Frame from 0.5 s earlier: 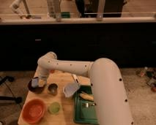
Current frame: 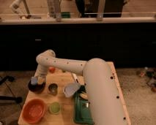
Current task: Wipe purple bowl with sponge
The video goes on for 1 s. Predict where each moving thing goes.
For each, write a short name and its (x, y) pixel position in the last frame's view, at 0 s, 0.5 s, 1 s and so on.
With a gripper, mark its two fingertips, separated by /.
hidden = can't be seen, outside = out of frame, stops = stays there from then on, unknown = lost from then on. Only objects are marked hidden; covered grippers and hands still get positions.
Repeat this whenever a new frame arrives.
blue sponge: (34, 81) (31, 82) (32, 84)
robot's right gripper: (38, 80)/(38, 79) (35, 81)/(34, 81) (36, 84)/(36, 83)

